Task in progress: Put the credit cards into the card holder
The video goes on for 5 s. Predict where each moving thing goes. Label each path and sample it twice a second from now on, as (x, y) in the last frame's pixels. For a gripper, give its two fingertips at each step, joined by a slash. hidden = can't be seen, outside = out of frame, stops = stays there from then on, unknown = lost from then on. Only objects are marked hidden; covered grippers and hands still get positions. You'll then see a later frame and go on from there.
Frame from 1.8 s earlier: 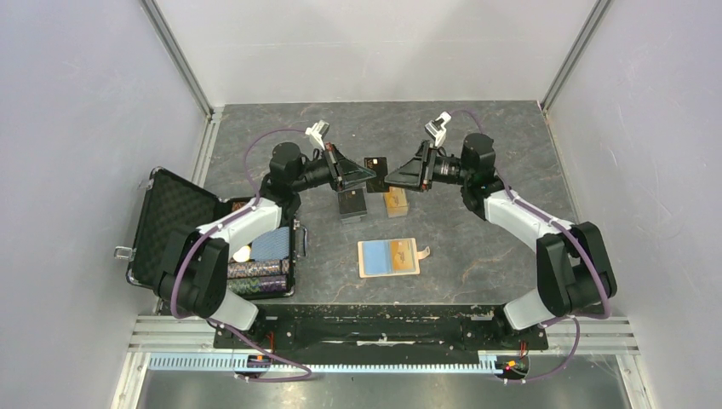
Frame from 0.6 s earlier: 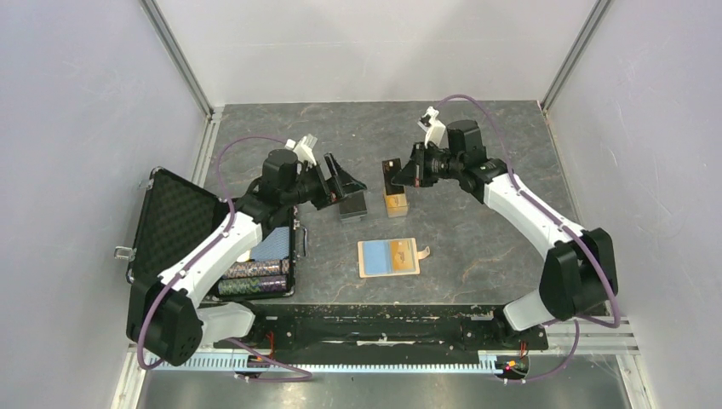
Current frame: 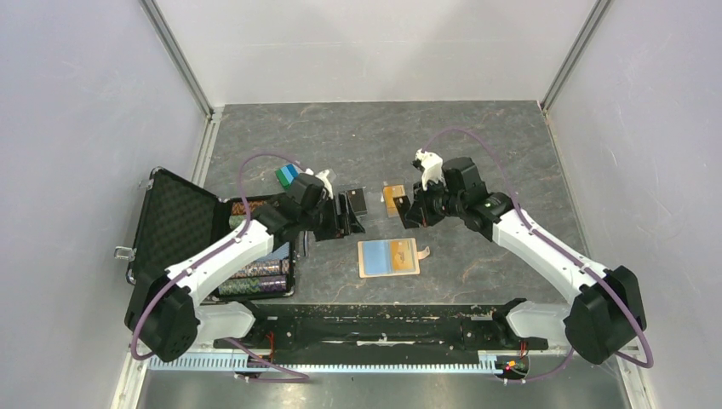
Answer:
black credit card: (406, 211) (407, 239) (401, 245) (399, 251) (397, 254) (394, 254) stops
robot's left gripper: (344, 234)/(363, 230) (346, 262)/(358, 258) (355, 263)/(362, 260) (361, 261)/(364, 259) (363, 261)/(363, 261) stops
robot's right gripper: (406, 216)/(406, 216) (407, 244)/(407, 244) (401, 251)/(401, 251) (400, 257)/(400, 257) (397, 258)/(397, 258) (394, 259)/(394, 259) (392, 258)/(392, 258) (385, 262)/(390, 263) (384, 260)/(400, 260) (388, 258)/(407, 256) (385, 261)/(398, 259)

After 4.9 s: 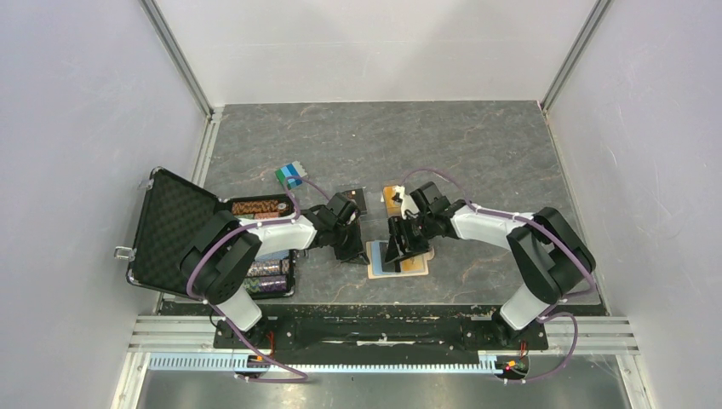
robot's left gripper: (368, 262)/(368, 262) (368, 262)/(368, 262) (360, 257)/(370, 255) (370, 254)/(378, 251) (371, 256)/(378, 254) (374, 254)/(377, 253) (388, 246)/(389, 245) (386, 246)/(386, 246) (395, 242)/(400, 241) (407, 245)/(418, 243) (405, 224)/(418, 221)
robot's right gripper: (386, 261)/(399, 259) (385, 260)/(388, 260) (389, 252)/(390, 252) (395, 259)/(395, 259) (393, 260)/(393, 260) (393, 260)/(393, 260) (393, 260)/(393, 260) (395, 257)/(395, 257) (411, 232)/(411, 232) (418, 227)/(418, 227) (410, 203)/(412, 203)

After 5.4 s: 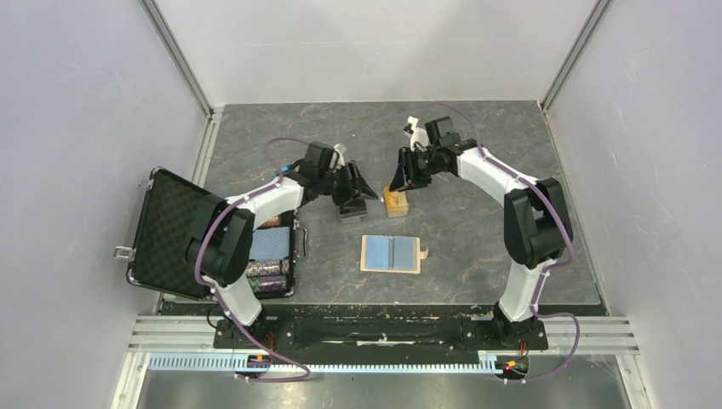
black credit card: (352, 201) (352, 201) (351, 201) (349, 201) (349, 201) (349, 200) (349, 199) (349, 198) (354, 187) (373, 194) (396, 223)
robot's left gripper: (367, 204)/(378, 197) (337, 191)/(349, 184) (333, 201)/(340, 198) (339, 207)/(341, 206) (340, 207)/(341, 206) (340, 207)/(341, 206) (340, 207)/(341, 206) (340, 207)/(341, 206) (328, 206)/(342, 201) (334, 190)/(348, 184) (358, 242)/(367, 240)
robot's right gripper: (391, 189)/(398, 189) (363, 190)/(373, 190) (359, 204)/(365, 204) (358, 204)/(358, 204) (358, 204)/(360, 204) (360, 203)/(360, 203) (355, 201)/(355, 201) (351, 202)/(351, 202) (355, 195)/(355, 195) (383, 185)/(383, 185) (402, 223)/(402, 223)

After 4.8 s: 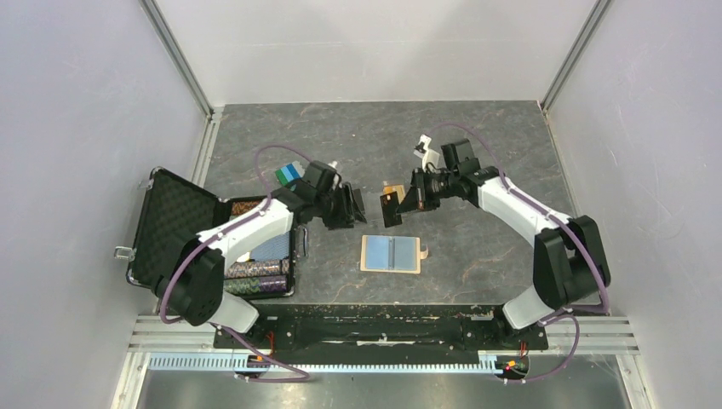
black credit card: (390, 209) (401, 239) (401, 247) (400, 249) (400, 250) (396, 251) (389, 252) (382, 252) (382, 253) (384, 253) (388, 251)
robot's left gripper: (354, 224)/(365, 220) (353, 256)/(360, 253) (364, 257)/(366, 257) (365, 257)/(366, 257) (365, 258)/(366, 258) (366, 258)/(366, 258) (366, 258)/(366, 258) (366, 258)/(366, 258) (355, 260)/(367, 256) (363, 255)/(379, 248) (372, 253)/(386, 247)
robot's right gripper: (397, 211)/(397, 211) (409, 248)/(409, 248) (406, 248)/(406, 248) (407, 251)/(407, 251) (406, 252)/(406, 252) (404, 253)/(404, 253) (394, 255)/(394, 255) (387, 255)/(389, 256) (383, 251)/(396, 255) (395, 247)/(410, 247) (401, 252)/(414, 250)

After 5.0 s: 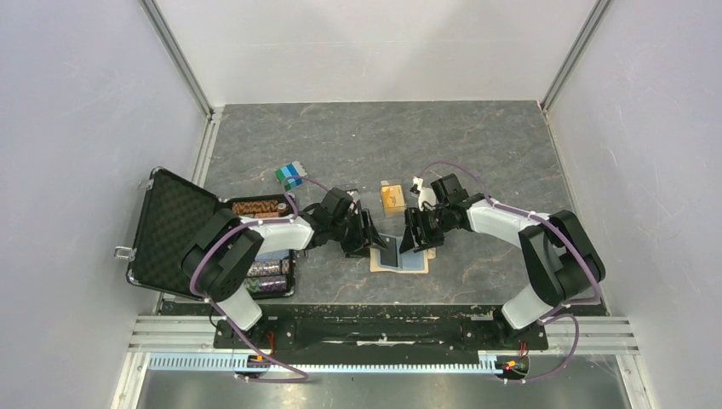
black credit card: (388, 251) (391, 251) (385, 249) (370, 249) (384, 250) hidden hidden hidden hidden hidden hidden
beige card holder with blue sleeves: (399, 253) (403, 254) (398, 253) (381, 253) (393, 252) stops
robot's left gripper: (372, 254)/(386, 247) (385, 244)/(395, 240) (378, 249)/(378, 249) (365, 242)/(366, 242) (382, 244)/(399, 243) (394, 244)/(412, 242) (408, 247)/(411, 246) (403, 252)/(403, 252) (402, 250)/(410, 247) (405, 239)/(412, 237) (399, 244)/(399, 244)
robot's right gripper: (401, 252)/(414, 250) (400, 252)/(413, 250) (401, 250)/(415, 248) (400, 254)/(415, 253) (402, 252)/(416, 254) (405, 250)/(416, 252) (412, 247)/(421, 249) (409, 230)/(410, 230) (410, 242)/(410, 242) (411, 242)/(411, 242) (411, 233)/(411, 233)

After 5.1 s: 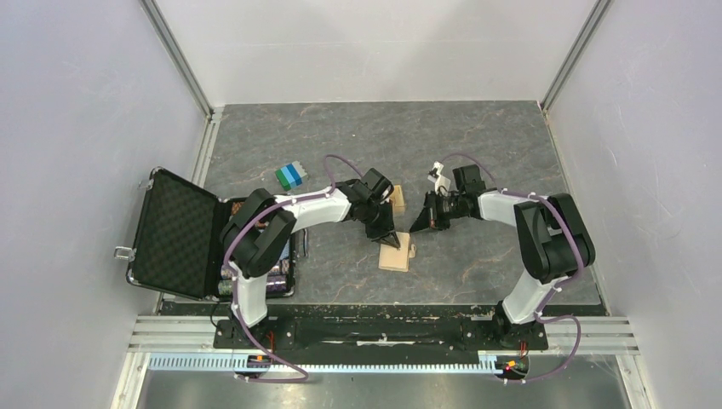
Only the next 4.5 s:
robot's left gripper: (398, 245)/(398, 245) (397, 246)/(403, 245) (404, 240)/(411, 238) (411, 246)/(414, 245) (403, 247)/(403, 247) (396, 247)/(396, 247) stops

